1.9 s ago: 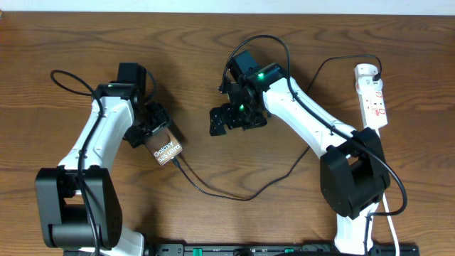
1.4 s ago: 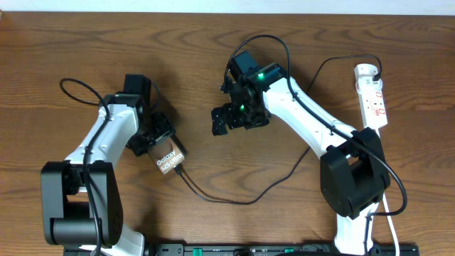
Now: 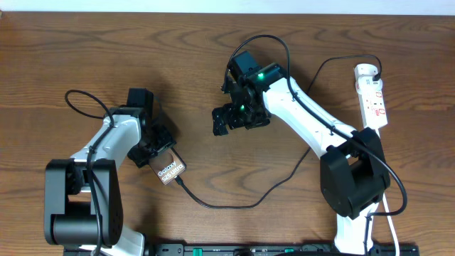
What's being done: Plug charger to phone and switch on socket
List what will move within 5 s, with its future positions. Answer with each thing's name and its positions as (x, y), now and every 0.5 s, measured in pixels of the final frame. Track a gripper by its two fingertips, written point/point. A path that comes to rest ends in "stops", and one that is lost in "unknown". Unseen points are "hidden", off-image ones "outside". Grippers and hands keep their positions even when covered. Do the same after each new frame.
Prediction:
robot's left gripper: (150, 160)/(170, 147) (150, 160)/(170, 146) (147, 161)/(172, 143) (146, 157)/(173, 139) (136, 136)/(166, 118) (122, 139)/(155, 124) stops
robot's right gripper: (216, 133)/(245, 127) (216, 132)/(245, 127) (216, 132)/(245, 127) (216, 132)/(246, 126) (232, 124)/(263, 122) (277, 85)/(313, 88) (336, 59)/(380, 71) (346, 49)/(392, 57) (369, 49)/(411, 59) (354, 62)/(391, 71) (362, 69)/(398, 79)

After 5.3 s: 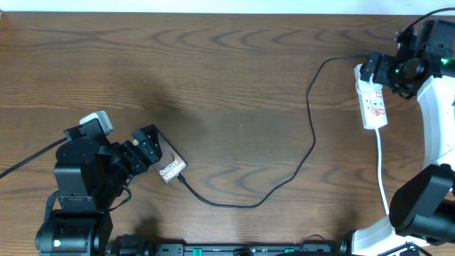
robot's right gripper: (362, 69)/(396, 79) (371, 71)/(406, 80) (354, 81)/(385, 87) (368, 81)/(399, 87) (360, 86)/(387, 90) (359, 85)/(387, 89) (357, 88)/(384, 92) (358, 87)/(384, 92) (353, 85)/(380, 89) stops

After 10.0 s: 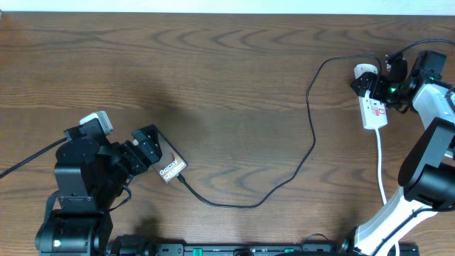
robot's right gripper: (352, 85)/(377, 93) (351, 85)/(377, 93) (351, 84)/(376, 92) (351, 85)/(376, 93) (351, 85)/(376, 93) (349, 84)/(375, 92) (350, 84)/(376, 93) (375, 77)/(407, 90) (390, 94)/(424, 117) stops

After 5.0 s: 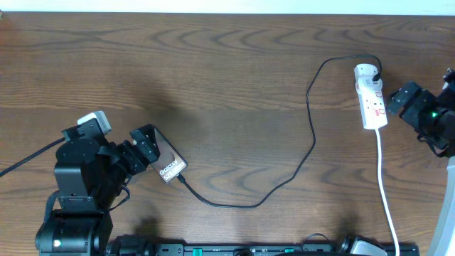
robot's left gripper: (118, 142)/(152, 127) (120, 169)/(154, 152) (110, 175)/(145, 161) (101, 141)/(132, 133) (106, 154)/(135, 140) stops
robot's right gripper: (390, 96)/(424, 121) (390, 96)/(424, 121) (390, 96)/(424, 121) (390, 97)/(424, 121) (390, 97)/(424, 121) (390, 97)/(424, 121) (390, 97)/(424, 121) (386, 75)/(422, 93) (351, 116)/(390, 116) (338, 140)/(372, 144) (337, 143)/(370, 148)

